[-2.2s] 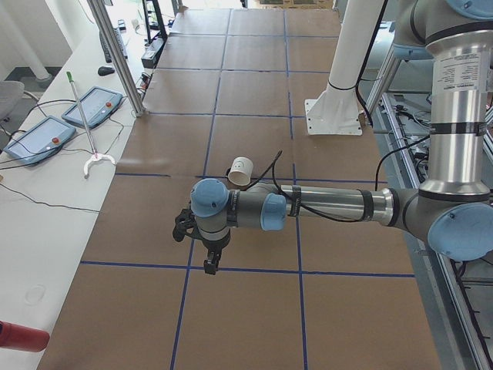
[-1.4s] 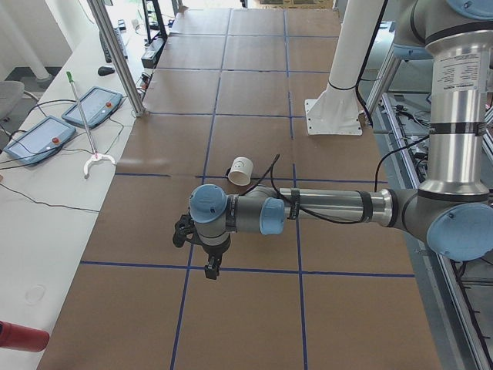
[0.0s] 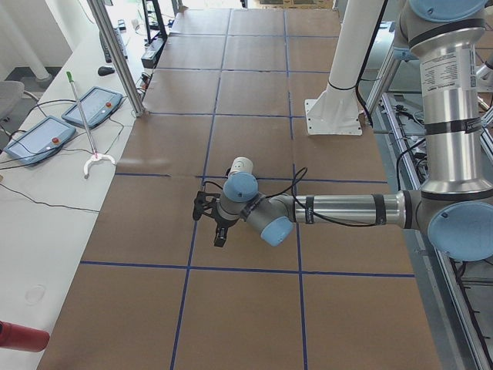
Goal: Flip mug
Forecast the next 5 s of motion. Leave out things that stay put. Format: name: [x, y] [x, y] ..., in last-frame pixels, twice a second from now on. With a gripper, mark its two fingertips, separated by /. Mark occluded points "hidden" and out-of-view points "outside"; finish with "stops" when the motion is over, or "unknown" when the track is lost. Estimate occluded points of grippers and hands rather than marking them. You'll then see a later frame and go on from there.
white mug with black handle: [240, 171] [240, 171] [240, 171] [240, 171] [240, 168] [238, 162] [237, 156] [236, 153] hidden [243, 107] [247, 108]
robot's left gripper: [218, 239]/[222, 215] [236, 201]/[238, 178] [234, 181]/[239, 160] [235, 178]/[241, 158] [242, 171]/[247, 153] [250, 161]/[251, 156] [242, 149]/[242, 148] [239, 135]/[239, 133] [235, 108]/[235, 107] [242, 100]/[241, 98] [250, 102]/[249, 101]

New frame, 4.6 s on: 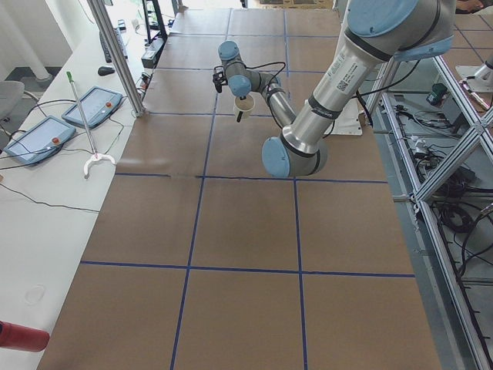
robot's left gripper: [244, 100]/[244, 99] [251, 103]/[251, 102] [252, 106]/[252, 102] [243, 98]/[242, 85] [210, 129]/[216, 114] [195, 208]/[206, 187] [207, 255]/[217, 230] [209, 264]/[218, 237] stops

